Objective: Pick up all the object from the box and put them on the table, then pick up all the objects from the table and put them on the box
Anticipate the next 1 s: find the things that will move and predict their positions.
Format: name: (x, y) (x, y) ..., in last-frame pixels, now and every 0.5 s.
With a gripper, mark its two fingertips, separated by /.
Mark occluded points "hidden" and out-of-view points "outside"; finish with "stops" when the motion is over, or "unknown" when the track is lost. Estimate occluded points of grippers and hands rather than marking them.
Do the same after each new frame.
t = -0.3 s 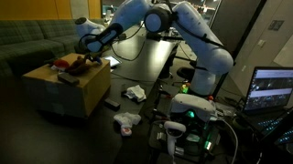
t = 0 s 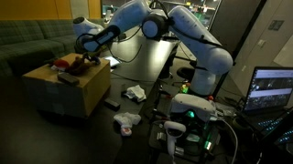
gripper: (97, 60)/(96, 61) (96, 57)/(90, 61) (90, 53)/(80, 59)

